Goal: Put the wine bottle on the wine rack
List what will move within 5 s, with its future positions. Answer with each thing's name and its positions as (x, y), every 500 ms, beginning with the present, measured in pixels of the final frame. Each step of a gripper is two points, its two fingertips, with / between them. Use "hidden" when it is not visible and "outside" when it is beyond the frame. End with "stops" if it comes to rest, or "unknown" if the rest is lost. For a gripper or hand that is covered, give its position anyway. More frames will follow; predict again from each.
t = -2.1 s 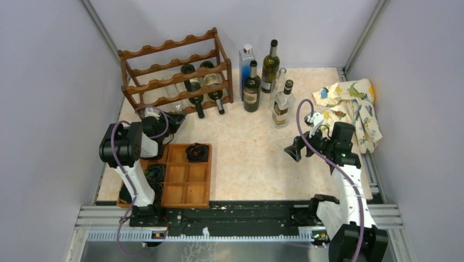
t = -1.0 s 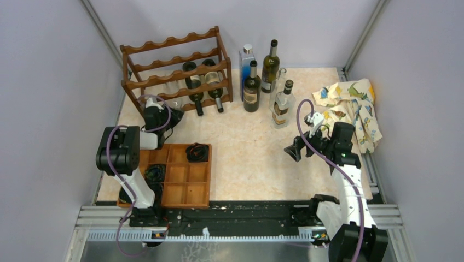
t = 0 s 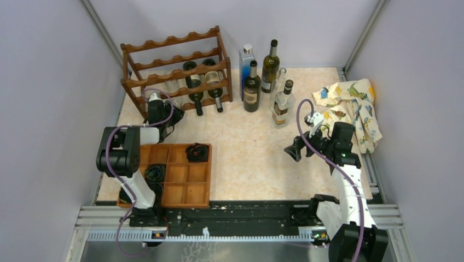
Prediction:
robot's left gripper: (178, 114)/(182, 112) (176, 113)/(180, 111) (178, 114)/(181, 111) (180, 115)/(183, 111) (181, 114)/(184, 111) (177, 114)/(180, 110) (174, 112)/(178, 110) (173, 114)/(179, 110) (170, 120)/(180, 113) (173, 115)/(173, 115) (176, 119)/(176, 119)

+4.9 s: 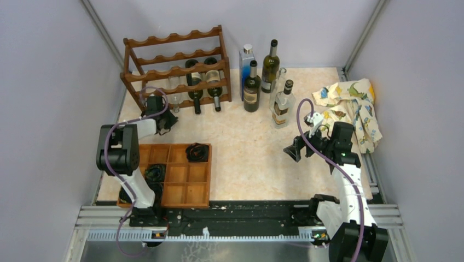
clear labelled bottle with black cap: (283, 106) (283, 106) (283, 106) (283, 106) (283, 106) (283, 106) (283, 106) (283, 106) (280, 110) (268, 117) (240, 121)
robot's left gripper: (176, 120)/(176, 120) (174, 115)/(177, 112) (172, 114)/(176, 111) (164, 99)/(176, 92) (165, 88)/(175, 85) (165, 108)/(177, 106) (167, 116)/(178, 113) (167, 120)/(177, 116) (175, 126)/(181, 120) (182, 130)/(186, 122) (170, 129)/(178, 119)
robot's right gripper: (284, 149)/(298, 137) (284, 149)/(298, 137) (283, 150)/(297, 138) (288, 149)/(302, 131) (291, 113)/(308, 95) (281, 91)/(298, 76) (279, 97)/(295, 88) (281, 94)/(289, 90) (282, 93)/(287, 90) (268, 109)/(271, 104) (235, 123)/(236, 116)

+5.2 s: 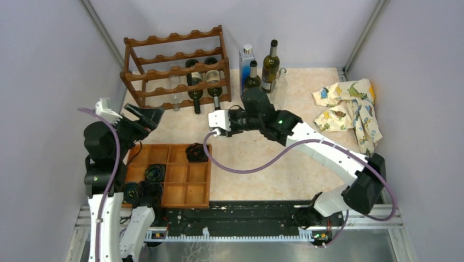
clear labelled bottle with black cap: (227, 122) (187, 116) (168, 118) (160, 112) (165, 110) (165, 112) (173, 126) (180, 134) stops
robot's left gripper: (151, 118)/(162, 108) (118, 110)/(135, 100) (112, 109)/(132, 100) (113, 110)/(132, 100) (116, 112)/(136, 102) (119, 113)/(138, 103) (145, 133)/(158, 121) (169, 161)/(171, 145) (176, 155)/(175, 139) (180, 153)/(178, 137) (182, 149)/(181, 135)
robot's right gripper: (217, 126)/(216, 119) (181, 123)/(180, 117) (164, 126)/(163, 120) (156, 121)/(155, 116) (156, 124)/(155, 118) (153, 126)/(151, 120) (169, 143)/(167, 138) (181, 154)/(178, 149) stops

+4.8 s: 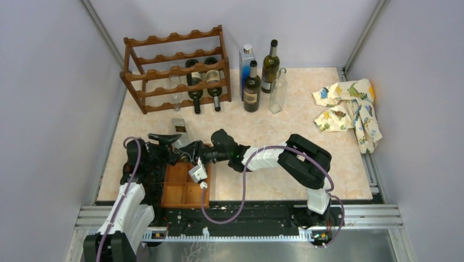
clear labelled bottle with black cap: (181, 136) (180, 137) (177, 135) (172, 128) (169, 126) (168, 123) (158, 119) (158, 119) (156, 119) (155, 115) (155, 112)
robot's left gripper: (182, 150)/(180, 135) (181, 148)/(182, 136) (178, 148)/(181, 137) (172, 142)/(176, 132) (166, 140)/(172, 131) (161, 133)/(167, 124) (154, 130)/(158, 120) (153, 130)/(157, 120) (153, 131)/(156, 120) (151, 126)/(154, 115) (151, 123)/(155, 113)
robot's right gripper: (180, 155)/(178, 151) (180, 157)/(178, 153) (183, 160)/(175, 144) (209, 153)/(207, 129) (235, 154)/(240, 130) (236, 149)/(243, 127) (236, 148)/(244, 126) stops

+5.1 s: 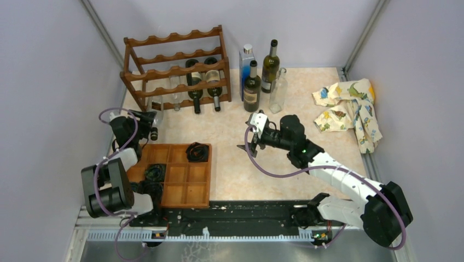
clear labelled bottle with black cap: (155, 111) (155, 107) (154, 101) stops
robot's left gripper: (151, 123)/(155, 112) (149, 116)/(155, 107) (148, 111)/(155, 102) (148, 112)/(155, 102) (141, 115)/(152, 103) (141, 124)/(153, 112) (150, 134)/(160, 124) (149, 126)/(159, 117) (150, 131)/(159, 124) (150, 122)/(156, 117) (154, 123)/(158, 121)
robot's right gripper: (237, 144)/(245, 123) (238, 145)/(245, 124) (237, 145)/(245, 124) (237, 144)/(245, 123) (237, 144)/(245, 123) (238, 151)/(244, 129) (246, 138)/(256, 122) (260, 148)/(271, 133) stops

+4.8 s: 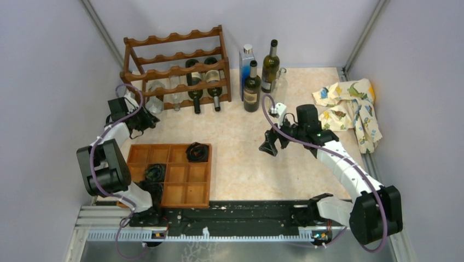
robot's left gripper: (154, 123)/(158, 120) (156, 124)/(159, 122) (158, 125)/(162, 123) (156, 123)/(160, 121) (156, 119)/(159, 117) (155, 115)/(158, 113) stops

